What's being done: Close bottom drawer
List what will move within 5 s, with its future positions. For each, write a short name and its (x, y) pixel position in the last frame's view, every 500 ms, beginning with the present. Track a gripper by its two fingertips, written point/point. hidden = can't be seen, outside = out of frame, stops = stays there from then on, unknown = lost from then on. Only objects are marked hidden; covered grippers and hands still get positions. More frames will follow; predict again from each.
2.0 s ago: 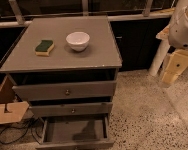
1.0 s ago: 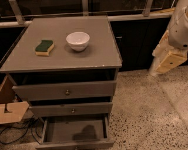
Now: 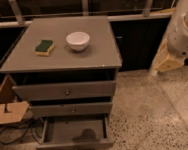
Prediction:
robot gripper with yellow fingers: (152, 66)/(152, 68) (148, 79)/(148, 82) (144, 92)/(144, 95) (138, 107)/(137, 110) (127, 127)/(127, 130) (122, 131)/(122, 135) (114, 144)/(114, 147) (107, 147)/(106, 149) (99, 149)/(99, 149) stops

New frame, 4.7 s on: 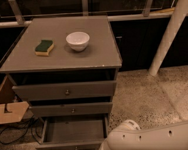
robot gripper with yellow fingers: (98, 149)/(98, 149) (101, 149)/(100, 149) (102, 149)/(102, 149) (103, 149)/(103, 149) (104, 149)/(103, 149) (104, 149)/(104, 149) (104, 149)/(104, 149) (103, 149)/(103, 149) (100, 149)/(99, 149) stops

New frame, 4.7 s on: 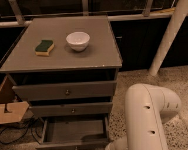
gray wooden drawer with metal knob: (75, 133) (75, 133) (75, 133) (75, 133) (75, 132) (75, 131) (75, 130) (75, 129) (75, 127) stops
robot gripper with yellow fingers: (100, 149)/(100, 149) (99, 149)/(99, 149) (98, 149)/(98, 149) (97, 149)/(97, 149) (96, 146)/(96, 147) (95, 143)/(95, 145) (94, 140)/(94, 142) (93, 139)/(93, 140) (93, 134)/(92, 136) (92, 133)/(91, 135) (91, 132)/(91, 134)

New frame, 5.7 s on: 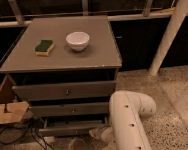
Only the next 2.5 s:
gray wooden drawer with metal knob: (75, 125) (75, 124) (75, 123) (75, 122) stops
robot gripper with yellow fingers: (90, 130)/(89, 132) (89, 128)/(89, 130) (88, 125)/(88, 127) (88, 124)/(88, 126) (88, 123)/(87, 124) (87, 122)/(87, 124)

